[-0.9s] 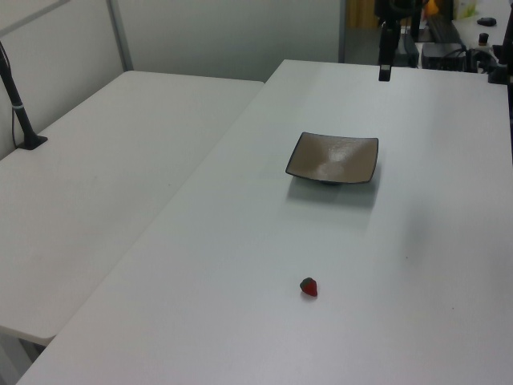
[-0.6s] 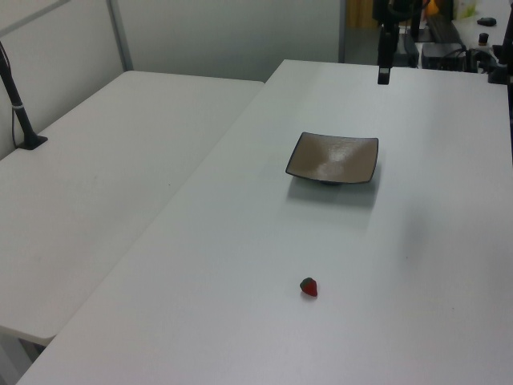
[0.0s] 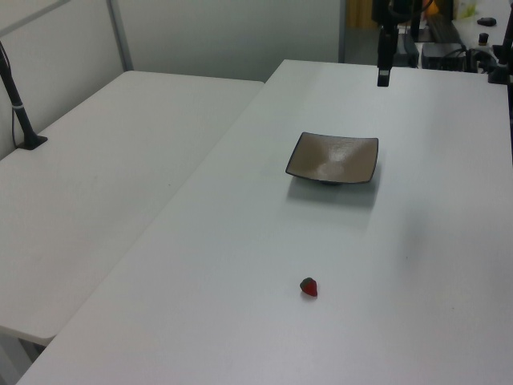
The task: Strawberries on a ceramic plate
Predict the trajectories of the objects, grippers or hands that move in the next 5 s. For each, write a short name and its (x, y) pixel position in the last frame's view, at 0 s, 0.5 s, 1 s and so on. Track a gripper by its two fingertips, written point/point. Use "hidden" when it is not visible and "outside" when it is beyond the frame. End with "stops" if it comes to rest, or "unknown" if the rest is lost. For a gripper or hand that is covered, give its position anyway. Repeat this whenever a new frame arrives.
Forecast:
red strawberry: (309, 287) (309, 287) (309, 287) (309, 287) (309, 287) (309, 287) (309, 287) (309, 287) (308, 288) (307, 256) (319, 189)
gripper: (385, 71)/(383, 87) (382, 83)/(383, 100) (380, 116)/(378, 137) (365, 164)/(362, 188) (339, 213)/(337, 242) (323, 246)/(322, 277) (314, 267)/(313, 299) (308, 279)/(307, 307) (304, 287)/(304, 298) (299, 268)/(298, 279) (315, 183)/(313, 192)

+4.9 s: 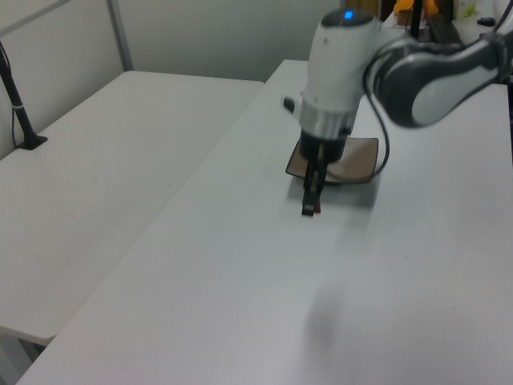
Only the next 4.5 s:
red strawberry: (312, 205) (338, 144) (361, 90) (365, 76) (350, 100) (335, 134) (330, 156) (330, 167) stops
gripper: (308, 208)/(306, 218) (338, 130)/(337, 138) (356, 89)/(356, 96) (363, 76)/(363, 82) (344, 99)/(344, 105) (335, 135)/(334, 141) (325, 160)/(325, 167) (326, 163)/(326, 174) (321, 132)/(320, 151) (354, 71)/(354, 88)

